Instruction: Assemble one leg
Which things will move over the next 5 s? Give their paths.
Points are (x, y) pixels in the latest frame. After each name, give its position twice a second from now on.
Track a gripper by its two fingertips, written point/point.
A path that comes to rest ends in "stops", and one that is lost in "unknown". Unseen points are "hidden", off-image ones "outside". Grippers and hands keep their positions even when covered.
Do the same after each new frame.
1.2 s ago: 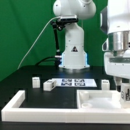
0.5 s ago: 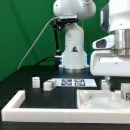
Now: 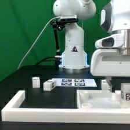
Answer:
white table leg with markers: (127, 96) (125, 95) (126, 96) (126, 96) (126, 96) (124, 96) (124, 96) (124, 96) (123, 96) (122, 96) (122, 95)
white square tabletop: (102, 102) (100, 101) (101, 101) (102, 102) (102, 102) (100, 101) (100, 101) (100, 101) (100, 101) stops
gripper: (115, 92)/outside (119, 92)/outside (121, 93)/outside (121, 93)/outside (124, 92)/(129, 94) (122, 92)/(127, 94) (118, 91)/outside (114, 92)/outside (110, 93)/outside (117, 93)/(127, 93) (114, 93)/(125, 93)

